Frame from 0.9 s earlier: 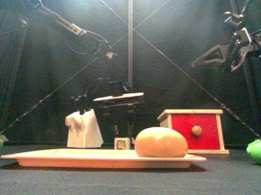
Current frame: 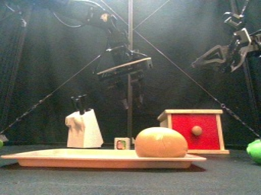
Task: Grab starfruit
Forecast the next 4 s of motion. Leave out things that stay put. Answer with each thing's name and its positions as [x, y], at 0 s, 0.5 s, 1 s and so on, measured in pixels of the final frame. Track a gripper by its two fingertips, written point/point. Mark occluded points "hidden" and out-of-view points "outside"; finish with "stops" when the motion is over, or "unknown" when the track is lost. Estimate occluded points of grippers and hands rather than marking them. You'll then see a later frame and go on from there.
left gripper: [126, 109]/[141, 107] [96, 96]/[110, 97] [65, 84]/[79, 87] [34, 72]/[48, 77] [15, 95]/[22, 103] [0, 117]/[1, 127] [0, 129]/[0, 141] [0, 135]/[1, 146] [0, 138]/[2, 142]

